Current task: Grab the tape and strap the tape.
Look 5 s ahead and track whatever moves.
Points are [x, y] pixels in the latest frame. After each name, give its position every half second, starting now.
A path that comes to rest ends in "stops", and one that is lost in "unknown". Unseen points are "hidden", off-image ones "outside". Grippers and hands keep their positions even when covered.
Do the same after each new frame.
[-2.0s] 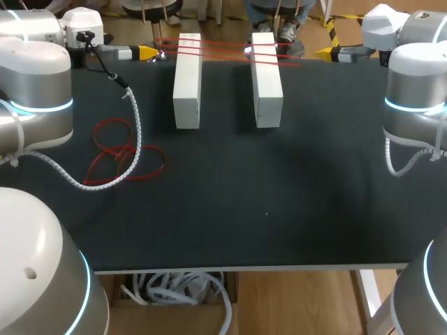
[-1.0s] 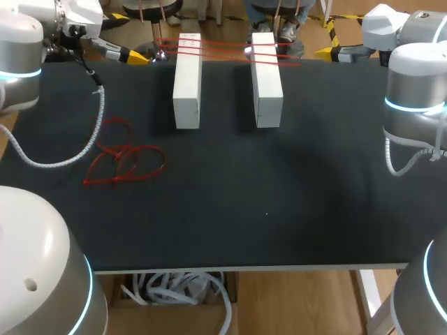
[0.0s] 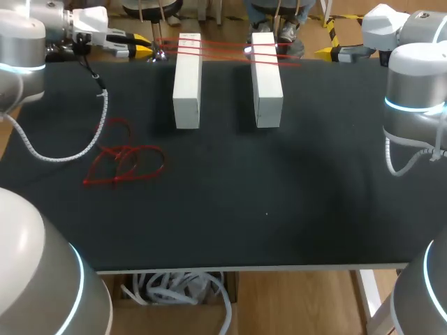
robot's left gripper: [146, 45] [150, 45] [156, 47] [158, 49] [160, 50] [161, 51] [162, 51] [162, 53] [163, 55] [164, 55] [166, 51]

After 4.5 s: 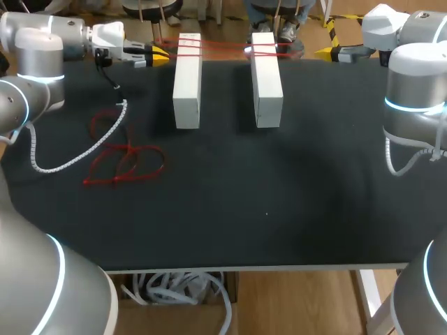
red zip tie: [234, 55] [239, 58] [244, 61] [250, 55] [257, 46] [264, 38] [273, 33] [281, 28] [282, 26] stops
robot's left gripper: [164, 55] [166, 51] [176, 48] [177, 40] [177, 38] [192, 25] [203, 21] [210, 19] stops
robot's right gripper: [339, 37] [339, 37] [339, 37] [339, 37] [339, 37] [339, 37] [339, 37] [339, 37] [339, 37] [347, 26] [367, 35]

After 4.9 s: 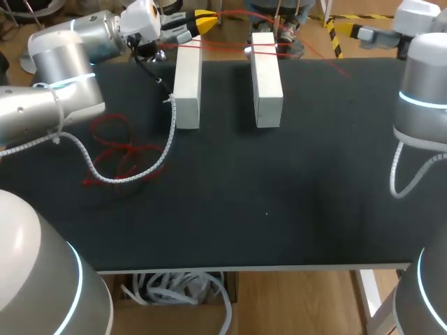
robot's right gripper: [364, 33] [386, 34] [393, 38] [392, 42] [381, 33] [382, 34] [384, 41] [387, 62] [377, 66] [369, 62] [364, 59]

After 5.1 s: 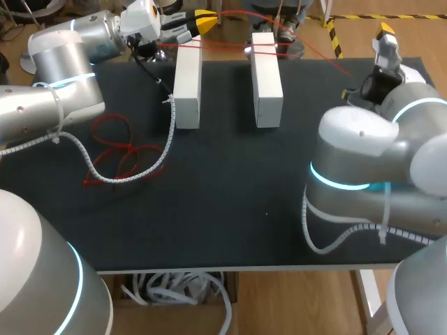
robot's right gripper: [363, 61] [366, 62] [367, 61] [366, 63] [353, 52] [348, 50] [351, 47] [353, 46] [355, 45] stops

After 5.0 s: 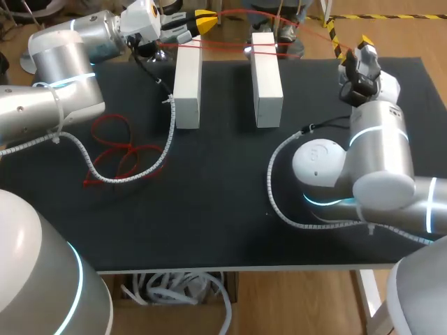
red zip tie: [287, 20] [288, 18] [288, 18] [289, 17] [290, 16] [291, 10] [292, 6] [294, 3] [297, 3] stops
robot's left gripper: [211, 16] [211, 16] [211, 16] [211, 16] [211, 16] [213, 19] [221, 12] [230, 14] [232, 10] stops

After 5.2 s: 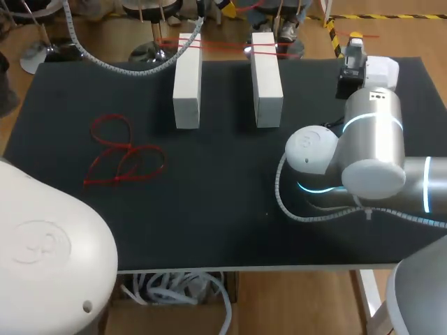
red zip tie: [299, 3] [306, 22] [313, 35] [315, 39] [310, 43] [306, 45] [301, 47] [295, 46] [285, 46] [281, 47] [284, 47]
robot's right gripper: [355, 39] [363, 33] [379, 30] [379, 41] [368, 36] [363, 36] [362, 36] [353, 24] [335, 16] [322, 5] [324, 12]

